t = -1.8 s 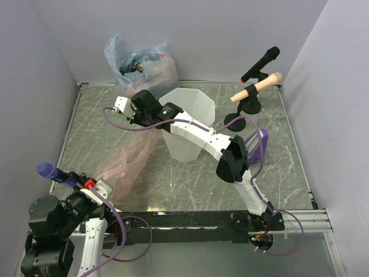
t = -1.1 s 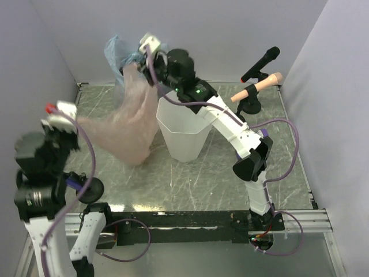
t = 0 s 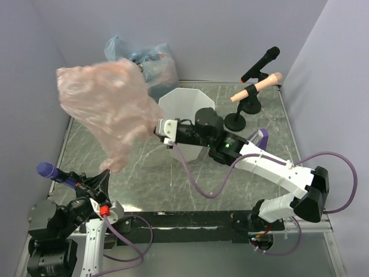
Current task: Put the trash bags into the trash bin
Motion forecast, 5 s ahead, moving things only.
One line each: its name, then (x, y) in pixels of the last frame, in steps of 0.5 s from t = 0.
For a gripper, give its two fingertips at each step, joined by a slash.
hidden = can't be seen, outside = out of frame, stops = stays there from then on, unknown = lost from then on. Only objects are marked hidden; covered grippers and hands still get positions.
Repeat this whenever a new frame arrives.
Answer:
pink plastic trash bag: (107, 106) (116, 123) (119, 123) (112, 92) (138, 64) (185, 70) (193, 79) (185, 82) (178, 82) (179, 78) (179, 76)
robot's left gripper: (110, 169)/(110, 169) (97, 135)/(97, 135) (75, 84)/(75, 84) (47, 22)/(47, 22) (90, 13)/(90, 13) (144, 12)/(144, 12) (144, 26)/(144, 26) (125, 28)/(125, 28) (124, 34)/(124, 34) (122, 31)/(122, 31) (124, 27)/(124, 27)
robot's right gripper: (147, 129)/(147, 129) (140, 109)/(140, 109) (127, 70)/(127, 70) (138, 18)/(138, 18) (176, 4)/(176, 4) (219, 1)/(219, 1) (210, 12)/(210, 12) (184, 17)/(184, 17) (187, 15)/(196, 9) (256, 38)/(268, 35) (220, 80)/(226, 76)

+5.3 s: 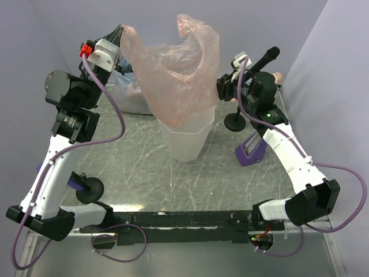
pink plastic trash bag: (178, 75) (180, 78) (182, 80) (181, 87) (184, 90) (184, 103) (184, 109) (183, 111) (184, 111) (187, 107) (184, 113)
robot's left gripper: (123, 26)/(123, 26) (122, 25)/(122, 25) (130, 36)/(130, 36) (138, 45)/(138, 45) (144, 54)/(144, 54) (155, 76)/(155, 76) (153, 83)/(153, 83) (153, 86)/(153, 86) (152, 87)/(152, 87) (146, 90)/(146, 90) (139, 117)/(139, 117)
robot's right gripper: (211, 83)/(217, 80) (200, 96)/(205, 92) (204, 104)/(212, 100) (219, 105)/(232, 101) (214, 106)/(227, 101) (218, 91)/(237, 78) (186, 81)/(206, 67) (188, 78)/(209, 65) (194, 87)/(210, 77) (225, 83)/(225, 83) (214, 110)/(214, 110)

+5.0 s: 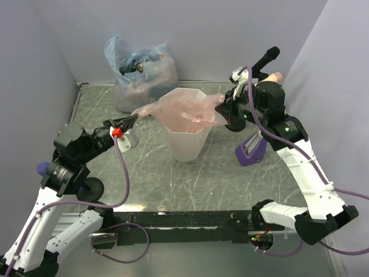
pink plastic trash bag: (184, 113) (183, 115) (184, 112) (184, 114) (185, 113) (185, 113) (183, 121) stops
robot's left gripper: (139, 115)/(139, 115) (132, 123)/(132, 123) (131, 93)/(141, 112) (162, 95)/(167, 114) (169, 105)/(169, 105) (141, 114)/(141, 114) (136, 148)/(136, 148) (136, 148)/(136, 148) (138, 137)/(138, 139) (129, 135)/(136, 151) (138, 122)/(147, 135)
robot's right gripper: (216, 108)/(216, 108) (220, 120)/(220, 120) (220, 104)/(233, 91) (198, 112)/(209, 90) (198, 94)/(200, 92) (227, 87)/(227, 87) (227, 126)/(227, 126) (229, 125)/(229, 125) (224, 132)/(224, 132) (220, 137)/(230, 127) (219, 127)/(230, 115)

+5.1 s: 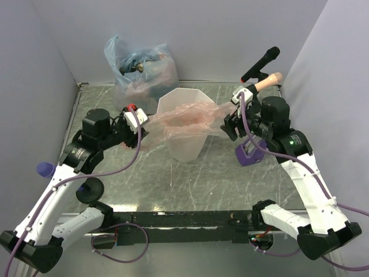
pink plastic trash bag: (183, 122) (183, 123) (184, 122) (184, 117) (181, 112) stops
robot's left gripper: (141, 121)/(149, 132) (142, 119)/(148, 127) (144, 121)/(145, 123) (143, 112)/(143, 112) (143, 101)/(143, 101) (150, 100)/(150, 100) (153, 102)/(153, 102) (153, 117)/(153, 117) (120, 102)/(129, 106) (130, 112)/(138, 125) (143, 128)/(143, 128)
robot's right gripper: (221, 126)/(232, 115) (226, 130)/(239, 115) (219, 117)/(224, 110) (221, 102)/(221, 101) (215, 94)/(216, 93) (210, 97)/(212, 95) (211, 101)/(211, 101) (213, 116)/(213, 116) (226, 106)/(233, 103) (215, 119)/(223, 104) (210, 117)/(210, 116)

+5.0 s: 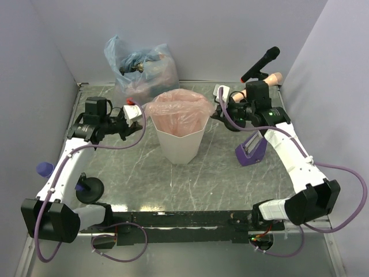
pink plastic trash bag: (179, 113) (179, 113) (180, 122) (180, 116) (178, 113) (180, 114) (180, 115) (179, 120) stops
robot's left gripper: (143, 128)/(143, 128) (138, 132)/(138, 132) (137, 147)/(137, 147) (141, 139)/(141, 139) (137, 125)/(141, 134) (150, 131)/(151, 133) (150, 131)/(150, 131) (149, 140)/(149, 140) (150, 145)/(151, 150) (133, 125)/(134, 126) (125, 119)/(125, 119)
robot's right gripper: (211, 116)/(211, 116) (215, 129)/(215, 129) (216, 146)/(216, 146) (213, 137)/(213, 137) (210, 136)/(212, 127) (208, 138)/(211, 126) (207, 134)/(207, 134) (209, 145)/(209, 145) (207, 149)/(207, 146) (220, 130)/(221, 129) (217, 119)/(217, 119)

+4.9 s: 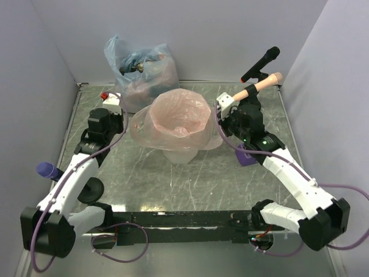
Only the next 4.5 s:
robot's left gripper: (122, 118)/(122, 118) (143, 132)/(143, 132) (153, 133)/(153, 133) (134, 126)/(141, 126) (130, 121)/(140, 123) (124, 124)/(134, 125) (122, 126)/(132, 126) (120, 127)/(130, 126) (120, 126)/(129, 125) (105, 88)/(122, 88)
robot's right gripper: (219, 120)/(219, 120) (210, 131)/(210, 131) (200, 139)/(201, 138) (216, 120)/(222, 114) (185, 108)/(185, 108) (184, 122)/(184, 122) (182, 139)/(182, 139) (184, 145)/(184, 145) (176, 125)/(176, 125) (206, 82)/(227, 72)

